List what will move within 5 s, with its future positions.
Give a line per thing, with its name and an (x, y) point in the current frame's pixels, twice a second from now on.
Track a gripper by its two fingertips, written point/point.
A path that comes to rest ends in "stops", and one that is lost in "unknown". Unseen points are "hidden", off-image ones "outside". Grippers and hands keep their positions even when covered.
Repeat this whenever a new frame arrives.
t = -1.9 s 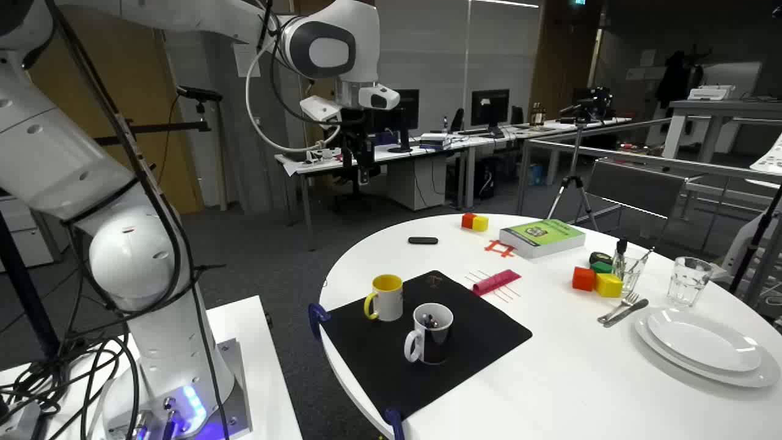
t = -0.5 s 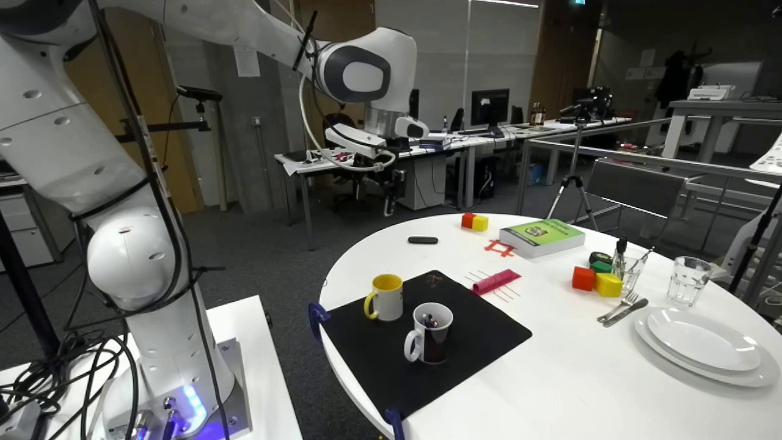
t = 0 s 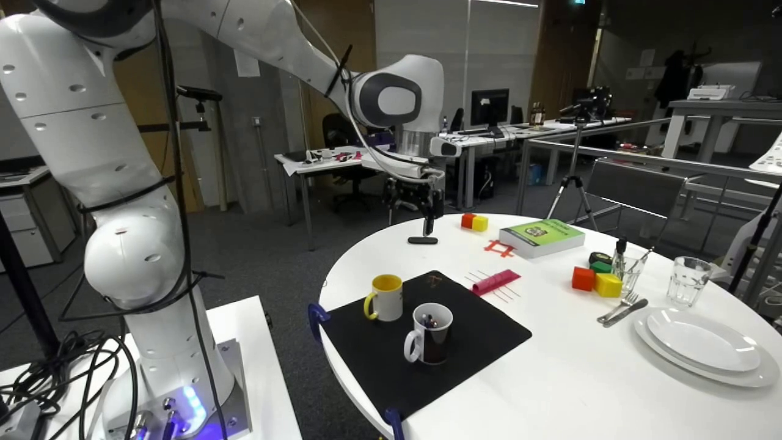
gripper: (426, 235)/(395, 225) (446, 254)/(413, 243) (445, 267)/(410, 255) (443, 268)/(408, 256) (444, 282)/(407, 273) (445, 296)/(407, 287) (444, 305)/(406, 295) (443, 310)/(406, 299) (444, 311)/(407, 301) (449, 308)/(411, 299) (451, 310)/(413, 300)

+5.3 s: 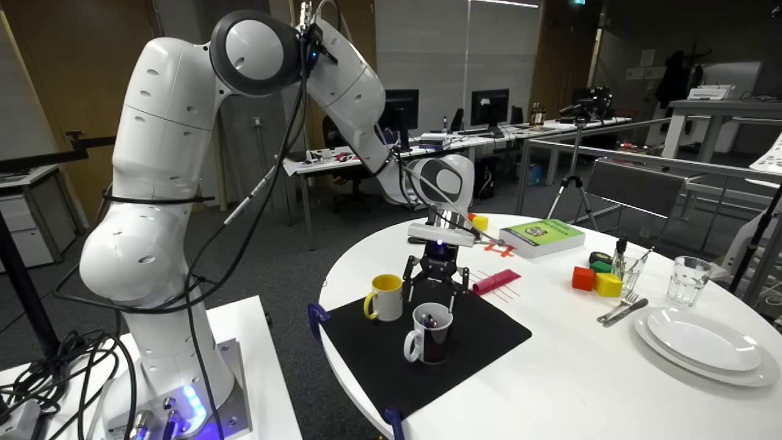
black pen: (431, 335) (431, 335) (431, 335) (431, 335) (431, 335) (432, 336) (432, 328) (430, 296) (428, 264) (414, 246) (392, 236)
gripper: (450, 313)/(413, 303) (442, 316)/(422, 311) (435, 316)/(431, 315) (445, 319)/(425, 314) (440, 324)/(425, 320) (435, 324)/(430, 323) (439, 318)/(434, 317) (445, 298)/(440, 296) (442, 263)/(437, 263) (410, 234)/(405, 233) (391, 228)/(387, 227)

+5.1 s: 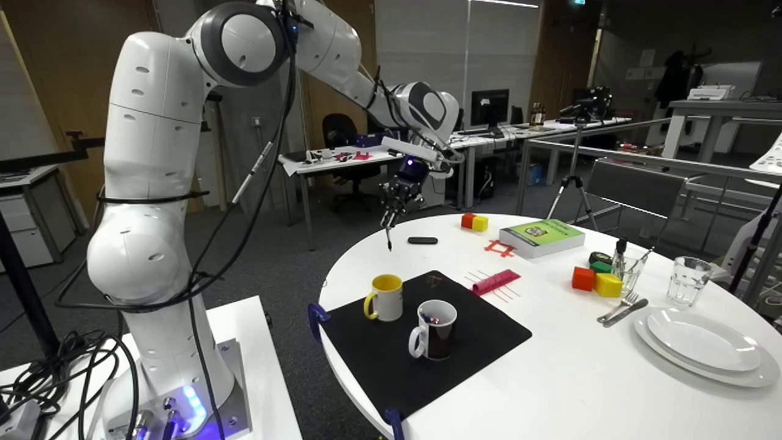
black pen: (389, 235) (382, 251) (382, 258) (382, 265) (386, 272) (389, 280) (390, 288) (388, 295) stops
gripper: (389, 229)/(385, 228) (384, 244)/(380, 243) (386, 253)/(382, 251) (384, 258)/(381, 256) (383, 266)/(380, 264) (390, 274)/(386, 271) (391, 279)/(387, 277) (396, 284)/(381, 275) (409, 282)/(382, 266) (420, 281)/(391, 265) (430, 290)/(397, 272)

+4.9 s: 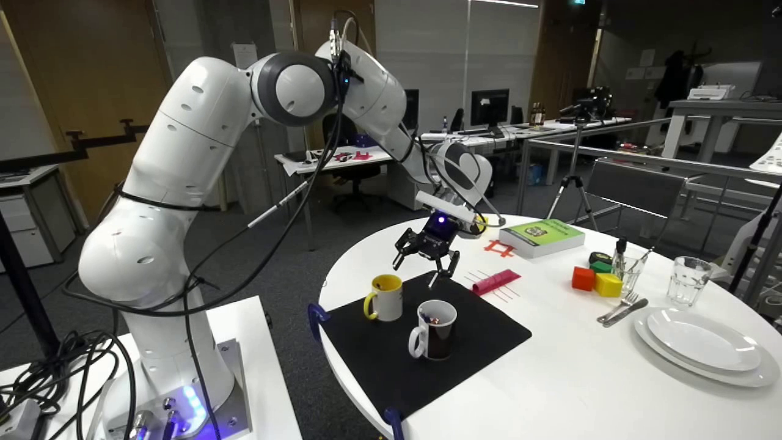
dark blue pen: (431, 330) (431, 330) (431, 330) (431, 330) (431, 330) (430, 329) (429, 328) (428, 326) (428, 301) (418, 266) (399, 245)
gripper: (429, 289)/(397, 271) (433, 293)/(399, 274) (436, 301)/(402, 283) (434, 312)/(400, 294) (433, 317)/(399, 297) (424, 318)/(402, 304) (413, 313)/(410, 311) (413, 313)/(410, 311) (417, 291)/(414, 290) (405, 254)/(402, 253) (388, 234)/(386, 232)

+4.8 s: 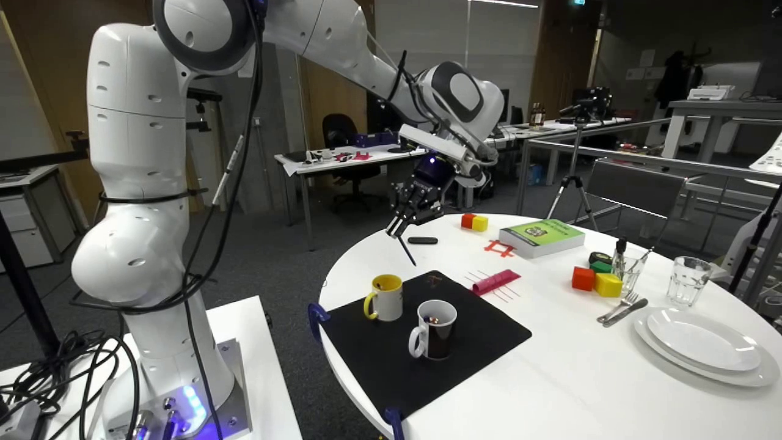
dark blue pen: (406, 249) (390, 238) (377, 247) (376, 261) (378, 270) (384, 282) (387, 290) stops
gripper: (393, 239)/(390, 237) (381, 230)/(378, 229) (371, 237)/(369, 236) (369, 250)/(367, 248) (372, 259)/(370, 257) (378, 273)/(376, 271) (380, 280)/(376, 277) (393, 281)/(374, 267) (417, 269)/(388, 252) (443, 279)/(410, 266) (449, 299)/(414, 285)

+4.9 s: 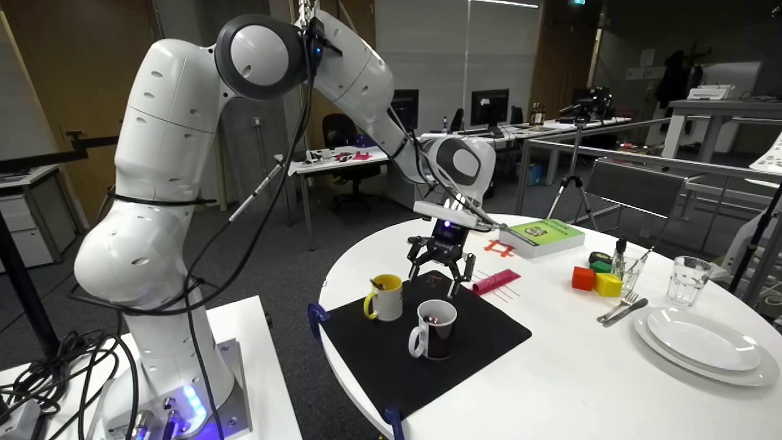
gripper: (449, 298)/(414, 284) (447, 301)/(412, 287) (442, 305)/(408, 290) (438, 303)/(405, 288) (429, 302)/(396, 287) (420, 298)/(387, 284) (424, 308)/(390, 294) (429, 315)/(395, 301) stops

